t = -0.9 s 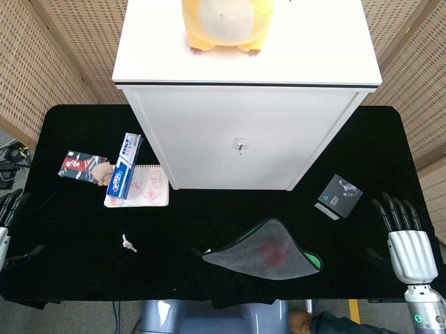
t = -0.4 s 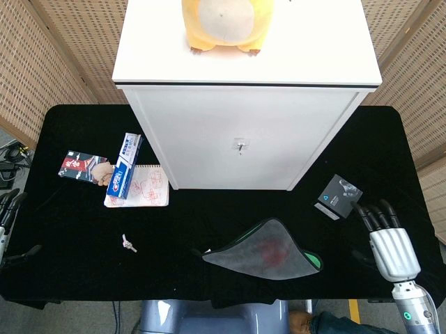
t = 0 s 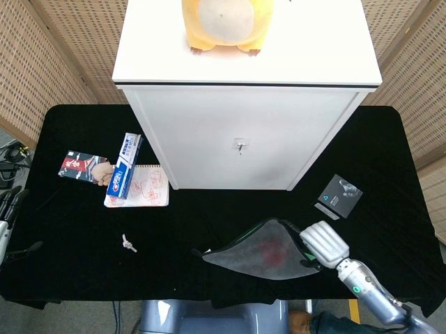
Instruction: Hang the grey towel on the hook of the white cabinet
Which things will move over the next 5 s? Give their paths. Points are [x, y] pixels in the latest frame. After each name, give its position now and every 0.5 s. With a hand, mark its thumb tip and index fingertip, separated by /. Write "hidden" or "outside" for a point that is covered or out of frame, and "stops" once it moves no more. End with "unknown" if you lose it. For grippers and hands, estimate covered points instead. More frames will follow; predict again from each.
grey towel: [264, 253] [264, 253] [264, 253] [265, 253] [262, 251] [256, 249] [262, 222] [277, 205] [291, 206] [287, 207] [284, 208]
right robot hand: [301, 262]/[280, 221] [263, 272]/[241, 243] [256, 270]/[237, 247] [251, 266]/[239, 249] [246, 261]/[238, 247] [246, 248]/[241, 234] [267, 225]/[265, 211] [290, 206]/[291, 192] [303, 205]/[305, 191] [300, 206]/[301, 192] [296, 208]/[297, 194]

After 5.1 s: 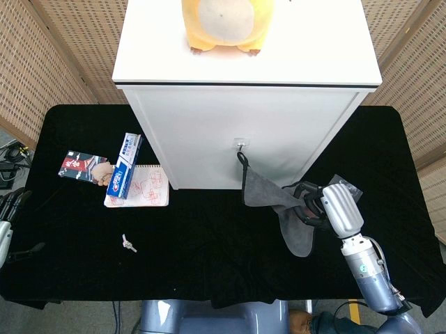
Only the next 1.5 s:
grey towel: [284, 208] [277, 212] [240, 204] [240, 204]
right robot hand: [295, 208]/[296, 194] [284, 218]/[284, 194] [290, 225]/[290, 172] [339, 228]/[339, 182]

